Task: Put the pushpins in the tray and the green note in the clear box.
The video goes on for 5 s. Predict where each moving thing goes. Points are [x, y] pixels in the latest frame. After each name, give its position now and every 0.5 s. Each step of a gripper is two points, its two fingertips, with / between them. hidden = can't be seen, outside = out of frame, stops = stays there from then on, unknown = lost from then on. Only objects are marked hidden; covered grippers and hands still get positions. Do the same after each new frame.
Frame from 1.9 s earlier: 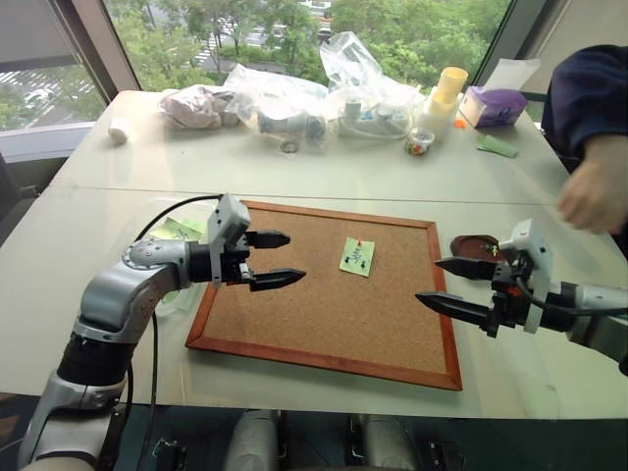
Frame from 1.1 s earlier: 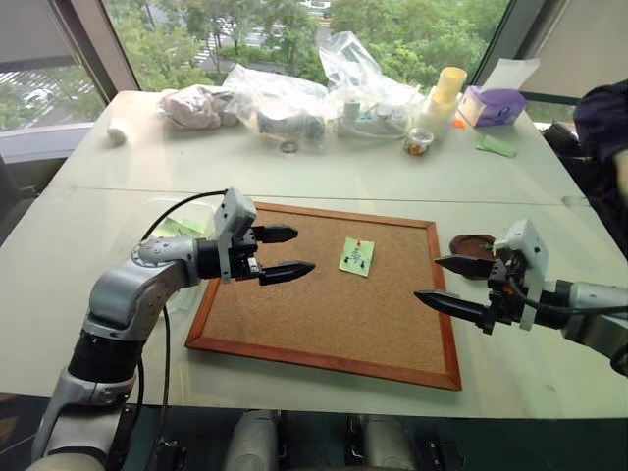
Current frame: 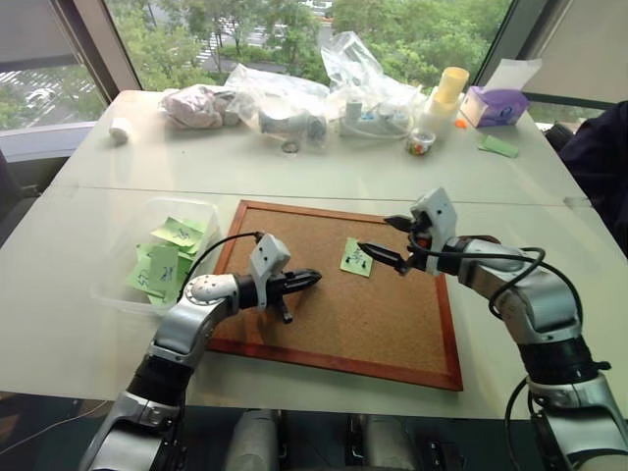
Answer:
red pushpin: [359, 242] [357, 243] [351, 242] [352, 242] [403, 216] [467, 204] [460, 230] [454, 244] hidden [453, 243] [453, 243]
right gripper: [383, 219]/[356, 243] [373, 227]/[347, 248] [353, 240]/[349, 244] [353, 240]/[350, 244] [404, 213]/[401, 217] [467, 201]/[464, 205] [471, 229]/[459, 236] [476, 236]/[452, 243] [409, 243]/[386, 258] [370, 250]/[352, 269] [359, 253]/[342, 276]

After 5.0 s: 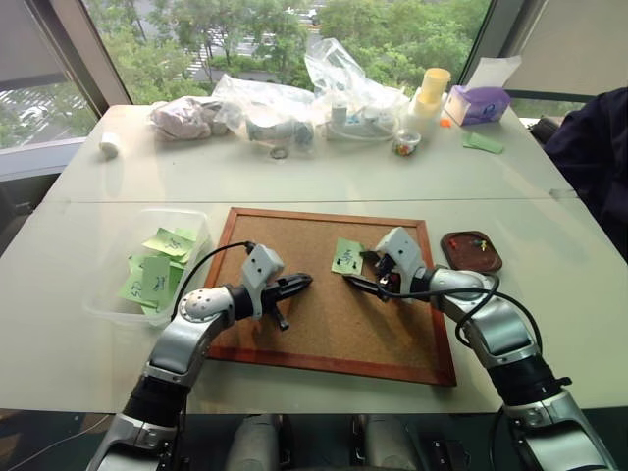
dark pushpin: [355, 265] [355, 264] [446, 218] [473, 252] [463, 259] [460, 260] [459, 260] [460, 260] hidden hidden hidden
dark pushpin: [339, 261] [341, 260] [342, 262] [341, 262] [341, 262] [340, 262] [339, 262] [338, 262] [351, 244] [350, 249] [347, 251]
green paper note: [348, 257] [351, 257] [351, 257] [350, 257] [350, 257] [349, 257] [348, 257] [349, 257] [365, 235] [365, 239] [362, 241]
left gripper: [310, 277]/[312, 280] [313, 278]/[315, 281] [314, 278]/[316, 282] [313, 278]/[315, 282] [313, 278]/[315, 282] [312, 278]/[314, 282] [310, 278]/[312, 282] [310, 278]/[312, 282] [309, 277]/[311, 280] [321, 221]/[330, 223] [342, 221]/[350, 223]
right gripper: [359, 253]/[342, 276] [354, 260]/[351, 264] [446, 214]/[443, 218] [475, 248]/[471, 251] [472, 238]/[458, 240] [428, 243]/[414, 246] [372, 250]/[363, 256] [338, 258]/[334, 263] [350, 240]/[347, 244] [349, 245]/[346, 250] [346, 247]/[343, 252]

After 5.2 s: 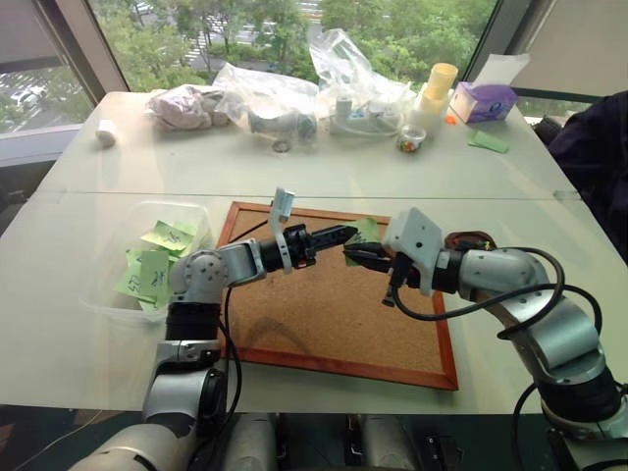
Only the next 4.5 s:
dark pushpin: [346, 251] [385, 236] [434, 217] [483, 242] [473, 257] [471, 256] hidden hidden hidden hidden
green paper note: [361, 241] [353, 241] [342, 238] [332, 235] [330, 237] [327, 236] [286, 214] [196, 211] [143, 264] [145, 289]
left gripper: [351, 228]/[358, 230] [346, 227]/[348, 229] [334, 222]/[336, 224] [326, 219]/[328, 221] [323, 222]/[325, 224] [320, 220]/[322, 222] [280, 198]/[282, 200] [191, 193]/[193, 196] [149, 229]/[160, 236] [167, 227]/[193, 242]
right gripper: [345, 247]/[342, 252] [385, 232]/[381, 236] [434, 214]/[430, 217] [485, 239]/[481, 242] [477, 255]/[471, 257] [472, 245]/[454, 251] [427, 229]/[400, 251] [362, 233]/[348, 269] [366, 242]/[353, 279] [382, 249]/[367, 286]

